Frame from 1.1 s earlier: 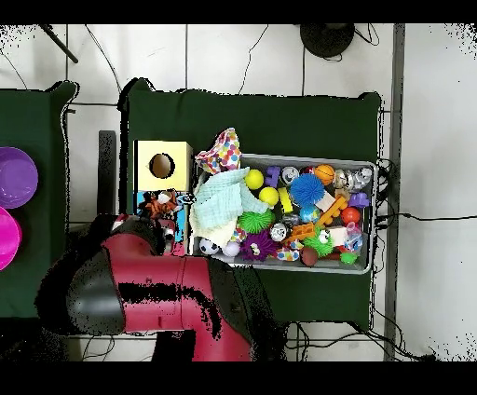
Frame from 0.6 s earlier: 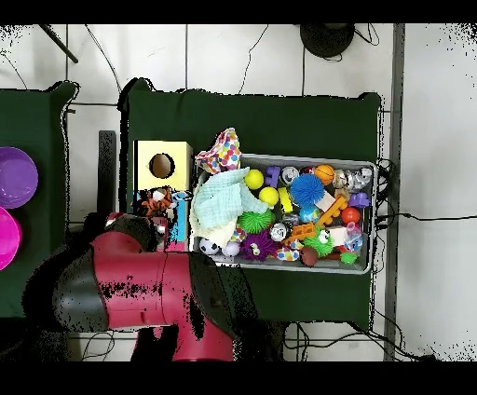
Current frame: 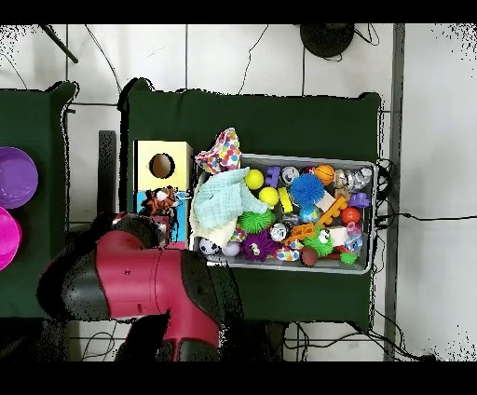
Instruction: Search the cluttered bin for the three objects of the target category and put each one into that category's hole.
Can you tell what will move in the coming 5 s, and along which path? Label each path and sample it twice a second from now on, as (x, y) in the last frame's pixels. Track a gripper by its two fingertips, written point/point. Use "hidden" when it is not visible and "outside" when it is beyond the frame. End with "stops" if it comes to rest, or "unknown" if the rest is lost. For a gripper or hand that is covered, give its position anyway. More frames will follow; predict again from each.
orange tiger plush toy: (160, 201) (160, 205) (171, 211) (184, 214) (182, 228) (171, 250) (161, 265) (157, 269) (157, 269) (157, 268) hidden
gripper: (160, 207)/(161, 207) (158, 208)/(159, 209) (173, 216)/(173, 216) (185, 219)/(185, 219) (183, 231)/(183, 231) (170, 256)/(171, 256) (160, 273)/(160, 273) (154, 275)/(154, 275) (154, 275)/(154, 275) (142, 282)/(156, 284) (137, 293)/(153, 295)

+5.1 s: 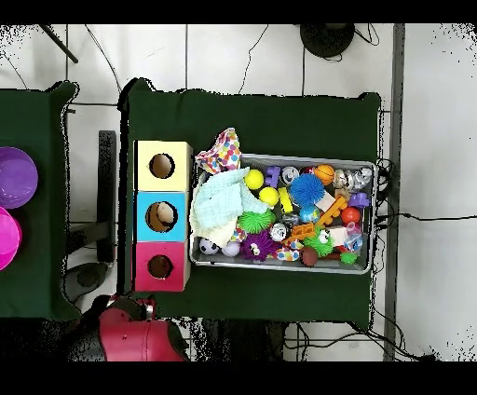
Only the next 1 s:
gripper: (140, 290)/(155, 292) (156, 267)/(173, 269) (195, 238)/(212, 243)

